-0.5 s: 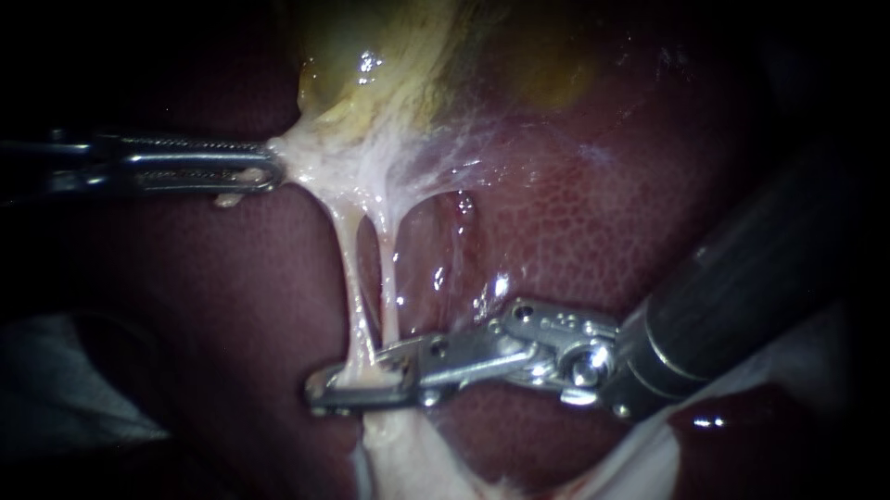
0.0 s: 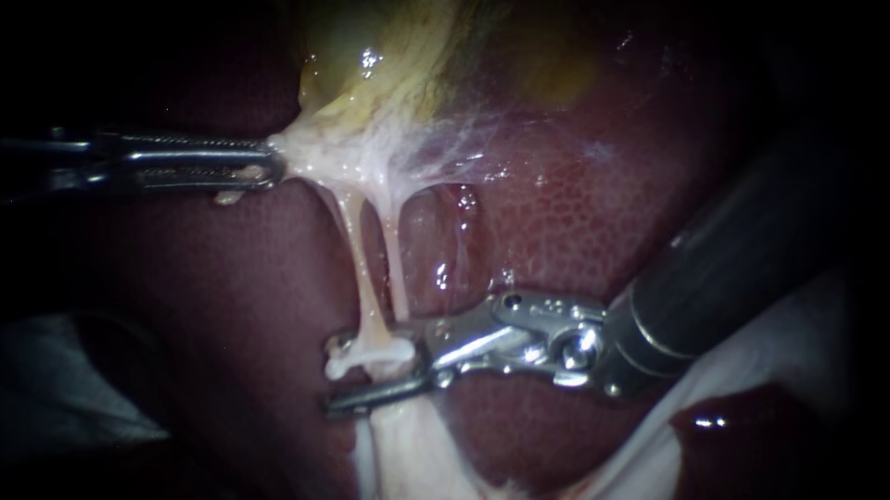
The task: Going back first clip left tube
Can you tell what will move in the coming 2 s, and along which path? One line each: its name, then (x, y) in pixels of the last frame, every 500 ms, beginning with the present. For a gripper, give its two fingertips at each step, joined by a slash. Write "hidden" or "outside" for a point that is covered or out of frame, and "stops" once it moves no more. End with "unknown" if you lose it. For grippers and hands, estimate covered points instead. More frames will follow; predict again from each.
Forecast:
white surgical clip: (369, 356) (369, 342) (366, 343) (377, 353) (388, 362)
left gripper: (284, 165)/(278, 149) (284, 165)/(278, 149) (284, 165)/(278, 149) (309, 180)/(304, 163) (335, 194)/(330, 178)
right gripper: (328, 343)/(324, 408) (382, 301)/(364, 367) (467, 276)/(466, 357) (507, 261)/(505, 344) (547, 246)/(545, 332)

